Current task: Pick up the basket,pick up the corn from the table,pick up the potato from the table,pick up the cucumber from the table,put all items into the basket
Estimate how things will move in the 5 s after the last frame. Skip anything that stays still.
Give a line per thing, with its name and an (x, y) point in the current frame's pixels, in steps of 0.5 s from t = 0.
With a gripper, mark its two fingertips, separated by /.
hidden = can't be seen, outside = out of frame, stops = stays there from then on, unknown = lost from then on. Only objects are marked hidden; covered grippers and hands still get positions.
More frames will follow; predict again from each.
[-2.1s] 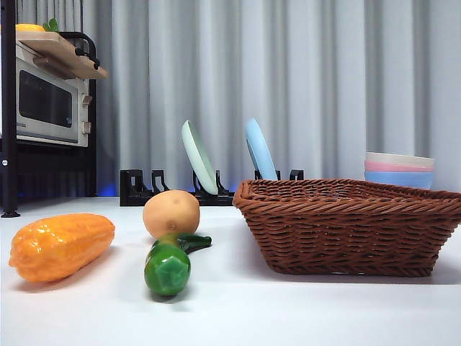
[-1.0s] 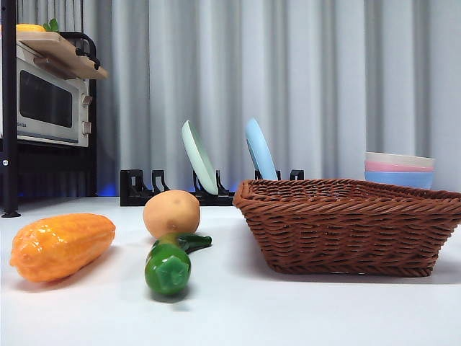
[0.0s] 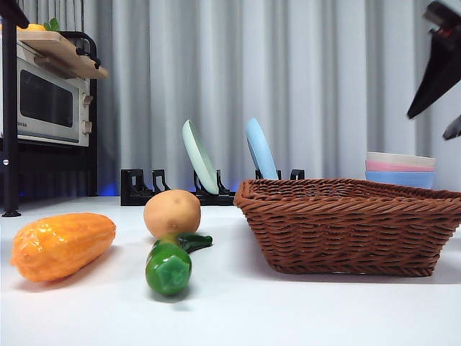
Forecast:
brown wicker basket: (349, 225) (349, 225) (361, 212) (374, 144) (386, 96) (384, 104) (368, 132) (346, 138) stops
tan potato: (171, 216) (171, 216) (171, 216) (171, 216) (173, 216) (179, 158) (218, 24) (317, 102) (312, 128) stops
left gripper: (0, 35)/(27, 27) (0, 35)/(29, 26) (19, 56)/(54, 41) (104, 153)/(162, 116) (145, 204)/(206, 194) (153, 215)/(205, 213) outside (291, 112)/(358, 90) (274, 115)/(361, 81) outside (29, 121)/(106, 109)
right gripper: (408, 118)/(444, 138) (372, 188)/(410, 196) (385, 192)/(396, 191) (406, 117)/(416, 118) (431, 68)/(441, 70) (425, 78)/(435, 79) (397, 107)/(407, 107) (372, 114)/(382, 114) stops

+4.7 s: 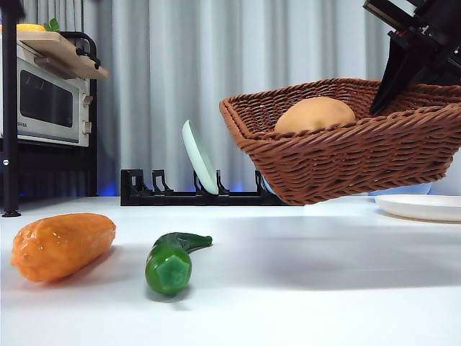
brown wicker basket: (346, 138) (346, 138) (346, 138) (346, 138) (327, 136) (320, 136) (312, 127) (333, 116) (351, 116) (354, 116) (355, 117)
tan potato: (315, 128) (315, 128) (315, 128) (315, 128) (291, 123) (291, 121) (287, 114) (307, 108) (327, 110) (331, 110) (332, 111)
orange corn cob: (63, 247) (63, 247) (65, 247) hidden (229, 71) (236, 101) (238, 112) (269, 104) (294, 105) (298, 106) (299, 106)
green cucumber: (173, 261) (173, 261) (173, 261) (173, 261) (173, 261) (173, 261) (173, 261) (173, 261) (173, 261) (168, 260) (171, 200)
left gripper: (22, 18)/(99, 1) (33, 186)/(111, 177) (54, 235)/(108, 245) outside (212, 71)/(259, 60) (212, 68)/(271, 36) outside (110, 156)/(189, 143) (119, 214)/(201, 213) (135, 254)/(194, 264) (154, 205)/(196, 214)
right gripper: (372, 114)/(382, 114) (372, 114)/(382, 114) (372, 114)/(382, 114) (371, 114)/(381, 114) (348, 110)/(358, 110) (340, 108)/(351, 108) (333, 101)/(343, 101) (358, 95)/(368, 95) (380, 95)/(390, 95) (385, 97)/(394, 97) (386, 98)/(395, 98)

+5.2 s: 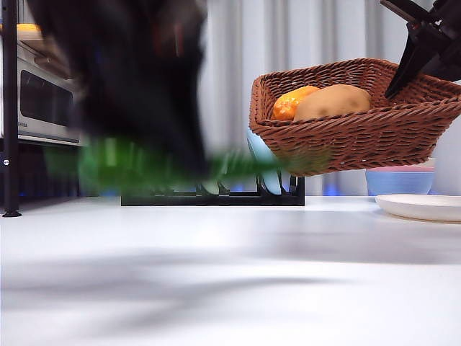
brown wicker basket: (355, 117) (348, 117) (316, 116) (289, 113) (276, 115) (267, 167) (262, 221) stops
tan potato: (333, 111) (324, 110) (291, 105) (263, 100) (269, 97) (261, 155) (256, 206) stops
orange corn cob: (300, 107) (290, 107) (250, 103) (217, 98) (206, 97) (207, 155) (214, 206) stops
green cucumber: (175, 164) hidden (262, 4) (276, 29) hidden (277, 136) (285, 203) stops
left gripper: (162, 172)/(202, 178) outside (251, 9)/(282, 0) (257, 45)/(287, 36) (228, 78)/(287, 52) outside outside outside outside (29, 21)/(34, 16) (20, 37)/(26, 31)
right gripper: (386, 98)/(395, 98) (378, 97)/(388, 97) (344, 94)/(355, 94) (316, 89)/(327, 89) (310, 84)/(322, 84) (305, 137)/(316, 137) (300, 189)/(331, 191) (312, 84)/(369, 120) (346, 9)/(361, 17) (357, 35)/(360, 40) (362, 51)/(365, 57)

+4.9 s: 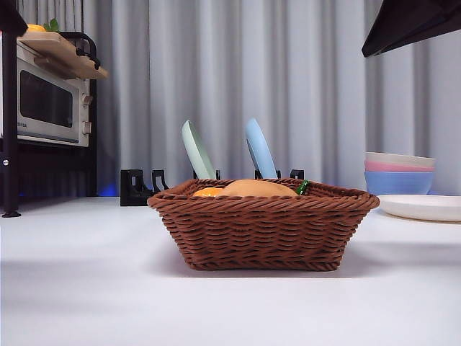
left gripper: (21, 35)/(27, 29) (16, 45)/(23, 37) outside outside outside outside outside outside outside outside outside
right gripper: (362, 51)/(365, 57) (362, 51)/(365, 57) (364, 51)/(367, 58) (364, 51)/(367, 58) (364, 51)/(367, 58) (364, 51)/(367, 58) (378, 47)/(380, 53) (446, 26)/(447, 32) outside outside outside

